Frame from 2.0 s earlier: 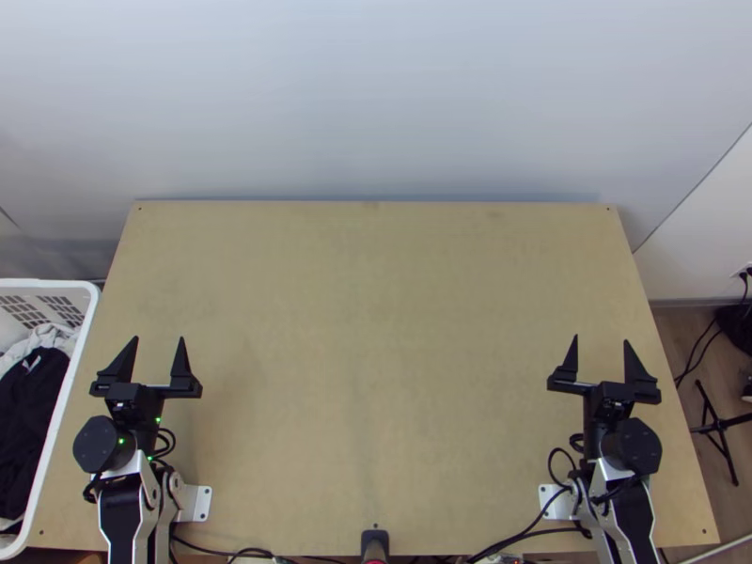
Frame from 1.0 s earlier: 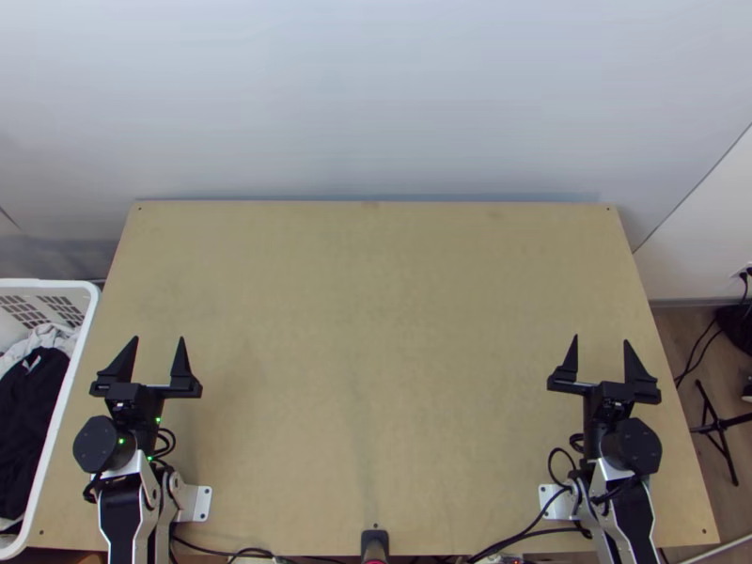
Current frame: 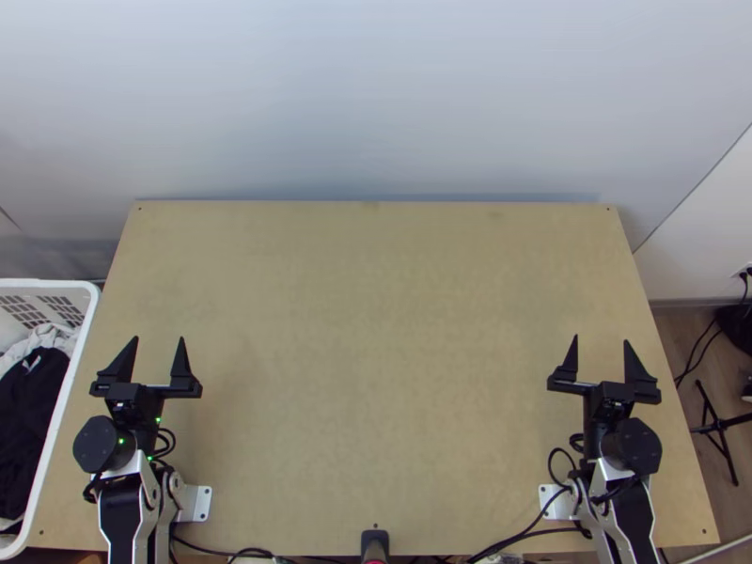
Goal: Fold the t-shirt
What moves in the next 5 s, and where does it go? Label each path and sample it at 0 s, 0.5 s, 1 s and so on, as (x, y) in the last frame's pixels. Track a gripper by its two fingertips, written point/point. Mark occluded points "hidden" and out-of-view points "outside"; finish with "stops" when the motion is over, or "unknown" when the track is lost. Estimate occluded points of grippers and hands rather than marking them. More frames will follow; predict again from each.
black printed t-shirt: (21, 429) (21, 429) (21, 429) (21, 429) (21, 429) (21, 429) (21, 429) (21, 429) (21, 429) (21, 427) (21, 410)
robot's left gripper: (145, 340)/(191, 342) (147, 339)/(193, 342) (163, 338)/(208, 346) (131, 324)/(179, 333) (17, 346)/(65, 343) outside/(6, 398) outside/(7, 442) outside/(13, 457) outside/(13, 463) (0, 453)/(0, 453) outside
robot's right gripper: (572, 335)/(625, 340) (572, 335)/(625, 340) (567, 334)/(622, 333) (556, 319)/(609, 308) (551, 285)/(602, 275) (543, 278)/(594, 267) (531, 285)/(578, 274) (534, 281)/(581, 272) (539, 280)/(586, 272) (540, 280)/(588, 272) (543, 287)/(591, 280)

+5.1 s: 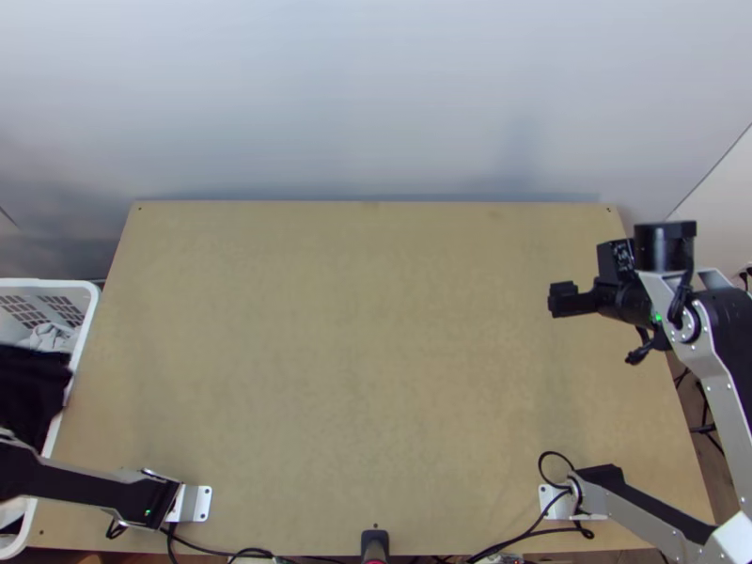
black printed t-shirt: (21, 405) (116, 347) (279, 337) (316, 341) (318, 345) (320, 348) (320, 348) (320, 347) (320, 345) (335, 338) (374, 321)
robot's left gripper: outside (161, 263)/(161, 263) (394, 276)/(398, 280) (414, 297)/(435, 318) (263, 277)/(287, 292) (180, 303)/(208, 318) (161, 327)/(186, 342) (165, 332)/(190, 347) (164, 326)/(189, 342) (171, 326)/(195, 342) (190, 321)/(211, 337)
robot's right gripper: (546, 292)/(594, 285) (565, 327)/(614, 323) (582, 361)/(631, 364) (572, 365)/(622, 366) (516, 378)/(556, 360) (466, 357)/(498, 335) (459, 350)/(490, 329) (455, 352)/(485, 332) (451, 346)/(461, 338) (468, 276)/(469, 275) (515, 243)/(516, 242)

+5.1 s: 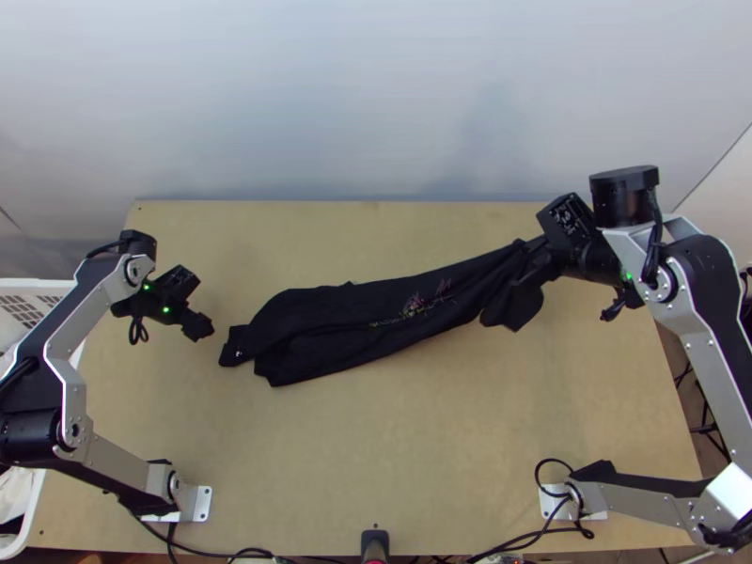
black printed t-shirt: (382, 317) (384, 320) (385, 321) (385, 322) (375, 311) (353, 288) (339, 273) (326, 258) (333, 262) (366, 265) (426, 262)
robot's left gripper: (193, 318)/(214, 334) (230, 293)/(253, 310) (277, 288)/(299, 303) (296, 292)/(303, 297) (291, 283)/(291, 283) (196, 160)/(196, 160) (97, 118)/(97, 118) (93, 155)/(93, 155) (120, 165)/(120, 165) (201, 125)/(201, 125) (326, 137)/(347, 147)
robot's right gripper: (518, 248)/(519, 247) (520, 265)/(522, 264) (520, 268)/(521, 267) (522, 271)/(523, 270) (518, 272)/(519, 271) (540, 202)/(541, 202) (566, 193)/(568, 193) (550, 253)/(551, 253) (548, 267)/(549, 266) (569, 258)/(570, 257) (626, 244)/(627, 244)

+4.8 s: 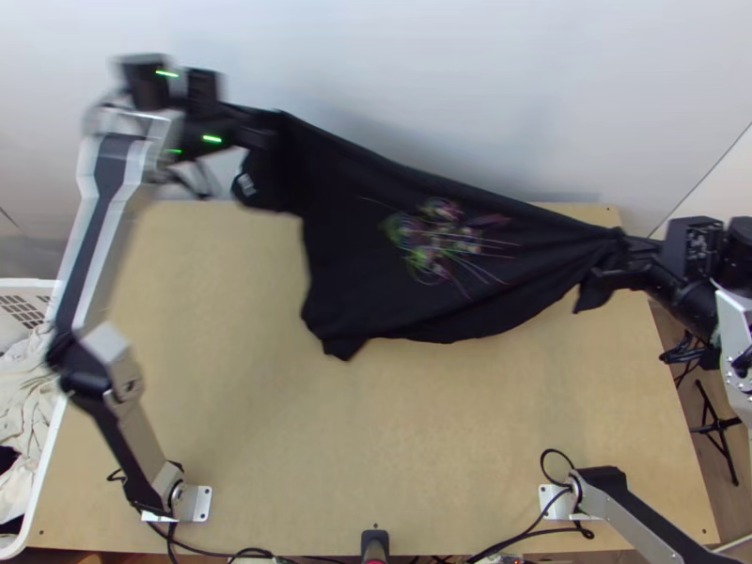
black printed t-shirt: (409, 240) (452, 295) (452, 297) (452, 297) (452, 297) (449, 297) (431, 295) (413, 292) (414, 300) (420, 305) (423, 309)
robot's left gripper: (293, 121)/(293, 121) (314, 162)/(348, 176) (306, 306)/(331, 325) (317, 336)/(342, 351) (337, 330)/(358, 340) (341, 322)/(341, 322) (224, 250)/(224, 250) (241, 207)/(241, 207) (273, 228)/(294, 227) (314, 280)/(339, 299) (370, 339)/(391, 371)
robot's right gripper: (617, 234)/(618, 234) (621, 258)/(623, 258) (614, 264)/(616, 264) (612, 260)/(613, 260) (614, 262)/(615, 262) (604, 271)/(605, 271) (584, 296)/(586, 296) (571, 278)/(573, 278) (563, 286)/(565, 286) (560, 297)/(561, 297) (568, 303)/(569, 303)

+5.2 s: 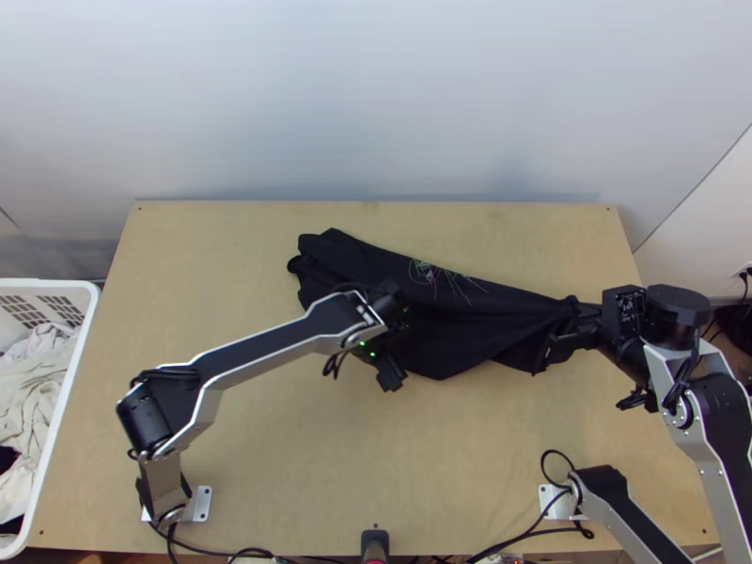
black printed t-shirt: (423, 309) (423, 309) (423, 308) (423, 298) (415, 287) (397, 303) stops
robot's left gripper: (377, 347)/(397, 379) (383, 346)/(402, 371) (383, 344)/(392, 356) (368, 318)/(368, 318) (315, 285)/(315, 285) (294, 325)/(294, 325) (297, 263)/(320, 281) (352, 297)/(376, 325) (365, 321)/(386, 352) (362, 319)/(384, 349) (360, 318)/(379, 344)
robot's right gripper: (570, 303)/(571, 303) (572, 303)/(574, 302) (573, 304)/(574, 304) (571, 300)/(573, 300) (550, 264)/(551, 264) (522, 299)/(524, 298) (535, 290)/(536, 290) (533, 302)/(534, 301) (537, 303)/(538, 302) (539, 303)/(540, 303) (542, 309)/(544, 309)

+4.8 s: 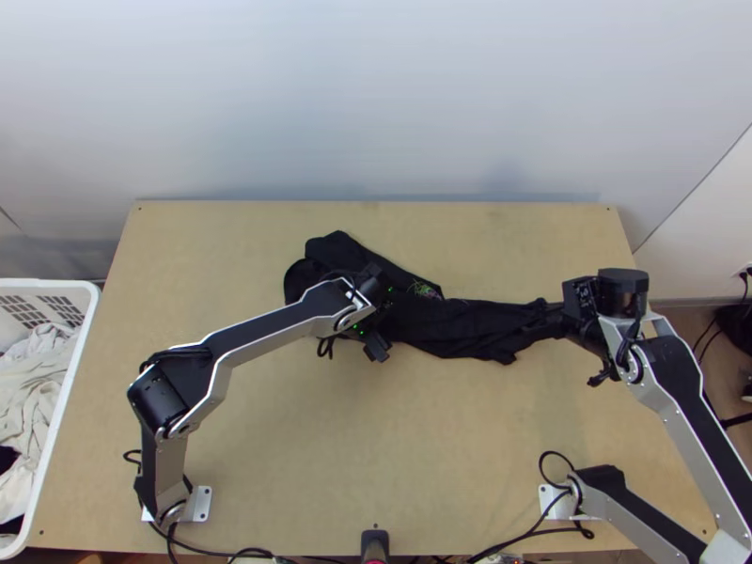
black printed t-shirt: (399, 308) (400, 308) (401, 309) (401, 309) (401, 309) (391, 301) (366, 291) (368, 331) (363, 380) (365, 387) (369, 368)
robot's left gripper: (360, 319)/(380, 346) (359, 315)/(378, 341) (361, 312)/(379, 337) (366, 316)/(374, 328) (366, 314)/(366, 314) (291, 259)/(291, 259) (151, 222)/(151, 222) (93, 271)/(93, 271) (188, 328)/(188, 328) (215, 346)/(215, 346) (236, 290)/(236, 290)
robot's right gripper: (540, 306)/(541, 306) (544, 313)/(546, 313) (543, 320)/(544, 320) (543, 321)/(544, 320) (545, 320)/(546, 320) (536, 304)/(537, 304) (548, 271)/(549, 270) (588, 273)/(589, 271) (498, 333)/(499, 332) (500, 335)/(501, 334) (504, 283)/(505, 283)

